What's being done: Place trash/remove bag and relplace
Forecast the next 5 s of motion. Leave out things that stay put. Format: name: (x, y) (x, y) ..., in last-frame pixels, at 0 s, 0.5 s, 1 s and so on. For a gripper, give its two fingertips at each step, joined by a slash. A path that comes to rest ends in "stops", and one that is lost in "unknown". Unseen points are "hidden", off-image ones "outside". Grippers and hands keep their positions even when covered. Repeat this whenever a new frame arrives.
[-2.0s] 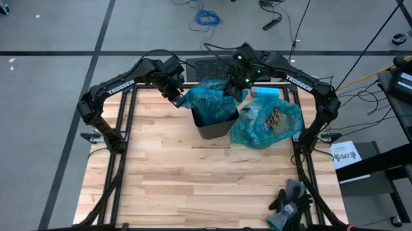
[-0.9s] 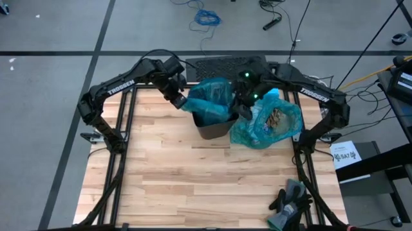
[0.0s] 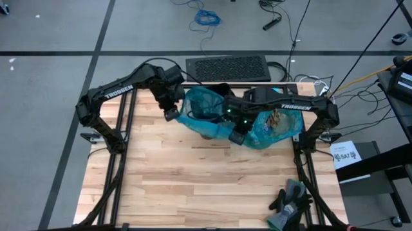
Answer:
empty blue trash bag: (205, 114) (205, 114) (205, 114) (206, 114) (206, 115) (210, 116) (218, 117) (218, 117) (218, 119) (220, 119) (223, 121)
small dark trash bin: (212, 112) (212, 113) (212, 113) (214, 114) (216, 115) (220, 118) (225, 121) stops
robot's left gripper: (175, 117)/(175, 117) (174, 115)/(174, 116) (175, 114)/(175, 115) (175, 114)/(176, 115) (175, 115)/(176, 115) (178, 117)/(178, 118) (184, 119)/(184, 119) (183, 117)/(184, 117) (185, 119)/(185, 120) (186, 122)/(186, 123) (187, 121)/(188, 122)
robot's right gripper: (237, 137)/(237, 137) (233, 140)/(233, 140) (217, 121)/(217, 121) (207, 122)/(207, 122) (203, 136)/(203, 136) (217, 148)/(217, 148) (224, 135)/(224, 135) (225, 143)/(225, 143) (221, 154)/(221, 154) (218, 143)/(218, 143) (233, 114)/(235, 113)

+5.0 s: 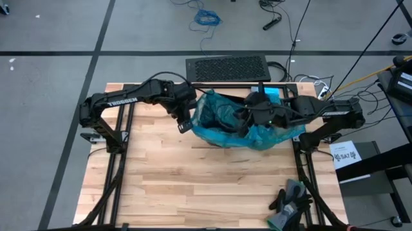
empty blue trash bag: (223, 121) (225, 121) (223, 121) (222, 120) (222, 120) (221, 120) (221, 119) (220, 114) (218, 112) (216, 111) (214, 110)
robot's left gripper: (187, 121)/(188, 122) (192, 119)/(193, 121) (188, 115)/(191, 119) (187, 100)/(190, 104) (193, 92)/(194, 96) (199, 100)/(199, 103) (197, 95)/(198, 98) (199, 90)/(199, 90) (199, 93)/(199, 93) (197, 90)/(197, 90) (195, 78)/(196, 80)
robot's right gripper: (233, 114)/(235, 113) (235, 115)/(239, 111) (239, 117)/(243, 112) (246, 115)/(251, 111) (241, 111)/(245, 107) (242, 112)/(246, 108) (246, 110)/(246, 110) (253, 101)/(253, 101) (252, 110)/(252, 110) (246, 110)/(246, 110) (246, 107)/(248, 105)

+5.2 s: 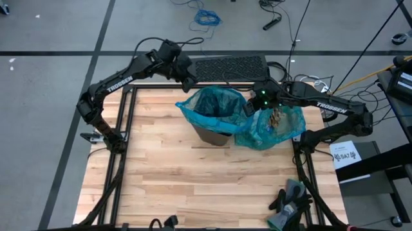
robot's left gripper: (195, 79)/(197, 82) (200, 84)/(202, 87) (198, 86)/(199, 89) (201, 90)/(201, 91) (200, 101)/(200, 102) (198, 110)/(199, 110) (197, 106)/(197, 107) (190, 97)/(190, 98) (188, 108)/(187, 109) (191, 119)/(191, 120) (194, 130)/(193, 132)
robot's right gripper: (246, 105)/(250, 103) (246, 105)/(250, 102) (246, 104)/(250, 102) (246, 104)/(250, 102) (246, 104)/(250, 102) (246, 104)/(250, 102) (245, 105)/(250, 103) (250, 99)/(254, 97) (239, 118)/(241, 115) (235, 124)/(237, 120) (236, 127)/(237, 122)

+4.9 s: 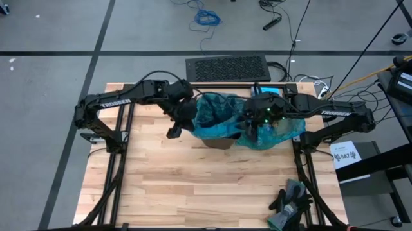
robot's left gripper: (193, 129)/(193, 130) (194, 138)/(193, 140) (194, 138)/(194, 139) (195, 137)/(194, 138) (194, 137)/(194, 138) (193, 142)/(193, 142) (193, 141)/(192, 142) (194, 129)/(195, 129) (193, 125)/(193, 129) (188, 132)/(188, 134) (192, 137)/(192, 137)
robot's right gripper: (235, 126)/(237, 121) (241, 131)/(242, 125) (237, 126)/(237, 120) (238, 131)/(237, 126) (242, 139)/(241, 138) (242, 143)/(242, 143) (239, 147)/(239, 147) stops

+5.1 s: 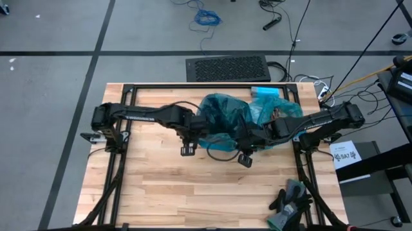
robot's left gripper: (193, 139)/(193, 139) (193, 137)/(193, 138) (193, 135)/(194, 140) (189, 135)/(190, 141) (191, 110)/(193, 116) (191, 86)/(192, 91) (188, 80)/(189, 85) (189, 80)/(190, 85) (187, 78)/(188, 83) stops
robot's right gripper: (237, 148)/(237, 148) (236, 148)/(236, 148) (238, 148)/(238, 147) (247, 146)/(248, 143) (249, 116)/(252, 113) (246, 105)/(248, 103) (244, 100)/(244, 100) (240, 100)/(241, 100) (230, 94)/(230, 94) (240, 102)/(240, 102) (243, 105)/(244, 105)

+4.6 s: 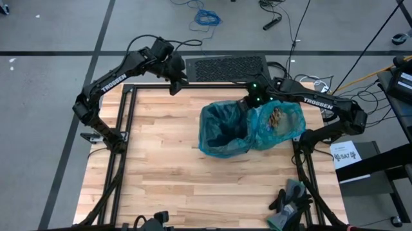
robot's left gripper: (186, 79)/(187, 84) (186, 79)/(187, 84) (185, 80)/(186, 85) (181, 75)/(182, 80) (176, 79)/(178, 84) (174, 103)/(172, 108) (171, 111)/(171, 116) (164, 118)/(166, 122) (165, 124)/(166, 128) (165, 124)/(166, 129) (166, 130)/(167, 135)
robot's right gripper: (241, 104)/(241, 104) (243, 105)/(243, 105) (242, 106)/(245, 104) (251, 100)/(254, 98) (264, 107)/(267, 103) (260, 119)/(261, 115) (258, 120)/(258, 116) (256, 129)/(255, 125) (255, 131)/(254, 127) (259, 130)/(259, 125) (258, 133)/(257, 128)

